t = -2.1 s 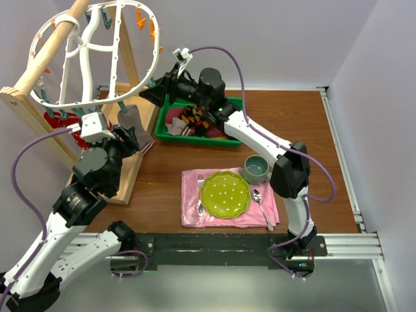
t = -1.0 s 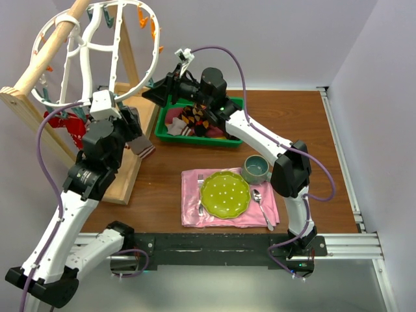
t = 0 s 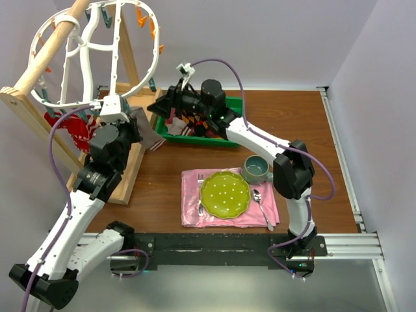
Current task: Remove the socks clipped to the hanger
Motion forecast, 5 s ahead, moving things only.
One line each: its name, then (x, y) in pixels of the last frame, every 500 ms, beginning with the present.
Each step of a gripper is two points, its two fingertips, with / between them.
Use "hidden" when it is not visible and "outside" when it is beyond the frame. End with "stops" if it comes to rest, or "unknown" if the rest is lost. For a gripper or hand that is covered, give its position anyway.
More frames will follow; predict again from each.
grey sock with striped cuff: (146, 129) (152, 128) (156, 127) (155, 128) (154, 128) (154, 128) (152, 128) (151, 129) (150, 131) (148, 135) (151, 133)
red and white striped sock: (95, 135) (100, 134) (104, 133) (108, 137) (110, 139) (108, 138) (107, 138) (106, 138) (107, 138) (109, 138) (111, 135)
robot's left gripper: (132, 117)/(134, 117) (140, 112)/(140, 112) (145, 114)/(145, 114) (143, 116)/(143, 116) (141, 115)/(141, 115) (141, 114)/(141, 114) (140, 112)/(140, 112) (134, 117)/(142, 117) (109, 122)/(123, 119) (114, 117)/(131, 113) (123, 110)/(141, 106)
robot's right gripper: (148, 107)/(156, 100) (159, 117)/(170, 105) (144, 127)/(160, 111) (150, 141)/(166, 125) (140, 141)/(157, 124) (135, 132)/(153, 118) (136, 119)/(144, 113) (140, 118)/(140, 118) (140, 119)/(140, 119) (137, 123)/(137, 123) (148, 116)/(148, 116)

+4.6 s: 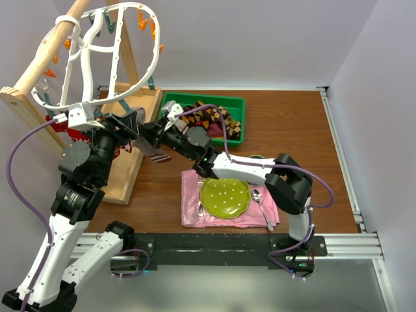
grey sock with striped cuff: (148, 136) (153, 131) (153, 136) (157, 132) (159, 130) (160, 130) stops
red and white striped sock: (109, 138) (111, 134) (113, 136) (116, 140) (117, 142) (117, 142) (114, 138) (107, 132) (112, 137) (110, 133) (113, 139)
robot's left gripper: (117, 115)/(134, 111) (124, 109)/(142, 104) (120, 105)/(137, 100) (124, 104)/(140, 98) (123, 100)/(138, 95) (130, 96)/(140, 94) (129, 97)/(142, 93) (132, 101)/(145, 98) (130, 98)/(141, 97) stops
robot's right gripper: (136, 125)/(136, 125) (146, 114)/(146, 114) (141, 127)/(141, 127) (148, 125)/(148, 125) (149, 123)/(149, 123) (151, 122)/(151, 122) stops

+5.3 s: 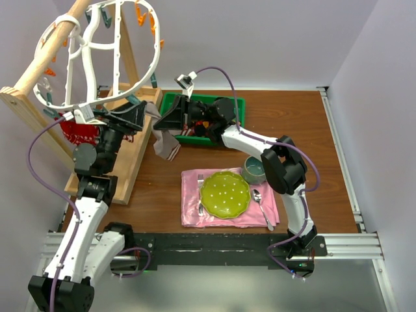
robot's left gripper: (132, 102)/(143, 101) (133, 103)/(144, 103) (134, 98)/(143, 99) (135, 98)/(141, 98) (134, 97)/(140, 98) (130, 99)/(134, 98) (130, 99)/(131, 99) (131, 100)/(132, 100) (128, 101)/(134, 101) (131, 103)/(138, 102) (132, 105)/(138, 104)
robot's right gripper: (154, 127)/(154, 127) (156, 130)/(156, 130) (156, 131)/(156, 131) (155, 132)/(155, 132) (154, 132)/(154, 132) (154, 132)/(154, 132) (154, 132)/(154, 132) (155, 135)/(155, 135) stops

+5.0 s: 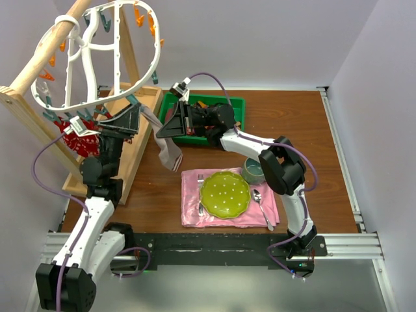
grey sock with striped cuff: (166, 141) (166, 141) (166, 141) (165, 140) (165, 141) (169, 142) (174, 143) (185, 116) (191, 112) (190, 117) (190, 119)
red and white striped sock: (109, 133) (107, 131) (107, 131) (107, 133) (111, 136) (107, 132) (94, 137) (92, 139) (93, 139) (92, 138) (84, 138)
red patterned sock: (81, 139) (80, 140) (80, 140) (80, 140) (80, 140) (79, 137) (70, 132) (72, 136) (66, 126) (66, 124) (61, 121)
robot's left gripper: (132, 104)/(138, 103) (131, 110)/(136, 107) (133, 101)/(138, 101) (131, 94)/(135, 95) (131, 93)/(132, 93) (132, 93)/(136, 94) (141, 105)/(149, 106) (146, 122)/(156, 126) (148, 135)/(158, 140) (145, 136)/(156, 140) (142, 127)/(154, 132)
robot's right gripper: (156, 136)/(156, 136) (156, 136)/(156, 136) (156, 136)/(156, 136) (156, 136)/(156, 136) (157, 137)/(157, 137) (157, 136)/(157, 136) (163, 138)/(163, 138) (178, 109)/(178, 109) (181, 90)/(181, 90) (188, 117)/(194, 117) (191, 105)/(204, 104)

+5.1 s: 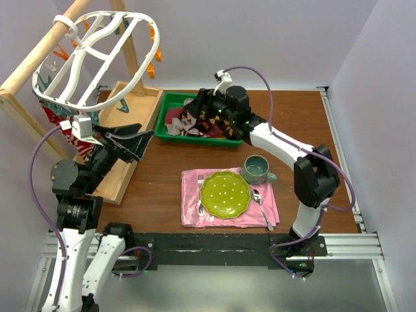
red and white striped sock: (82, 138) (78, 127) (79, 126) (80, 125) (83, 125) (90, 125) (105, 121) (127, 109) (144, 105) (155, 108) (159, 110)
red patterned sock: (60, 121) (57, 113) (59, 114) (62, 115) (63, 114) (59, 110) (62, 112) (70, 116) (75, 140) (90, 139) (88, 139)
robot's left gripper: (140, 124)/(152, 130) (127, 117)/(141, 122) (116, 120)/(130, 125) (116, 121)/(130, 125) (116, 120)/(130, 124) (114, 121)/(129, 124) (121, 126)/(136, 128) (130, 128)/(144, 130) (137, 135)/(150, 137) (134, 149)/(147, 149) (130, 148)/(143, 145)
robot's right gripper: (184, 108)/(198, 105) (126, 149)/(138, 137) (98, 158)/(111, 142) (99, 155)/(115, 141) (99, 144)/(109, 137) (104, 132)/(104, 132) (133, 126)/(133, 126) (158, 110)/(158, 110) (173, 102)/(173, 102) (180, 111)/(180, 111) (187, 117)/(187, 117)

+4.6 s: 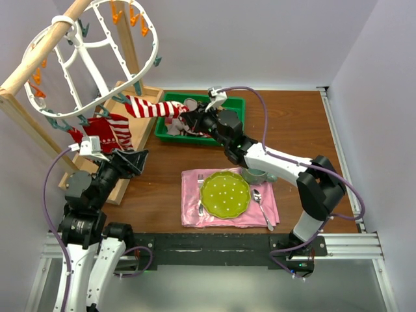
red and white striped sock: (157, 109) (159, 110) (160, 111) (160, 111) (161, 110) (161, 109) (161, 109) (161, 109) (161, 109) (162, 108) (168, 112)
red patterned sock: (94, 136) (86, 140) (86, 139) (82, 138) (86, 140) (83, 138) (84, 138) (84, 138) (83, 138) (80, 138) (80, 137)
robot's left gripper: (133, 150)/(146, 149) (127, 143)/(140, 140) (121, 118)/(133, 112) (122, 108)/(133, 102) (114, 109)/(124, 103) (121, 106)/(131, 98) (119, 100)/(130, 92) (119, 100)/(129, 93) (118, 103)/(127, 95) (121, 105)/(131, 97) (119, 100)/(128, 92)

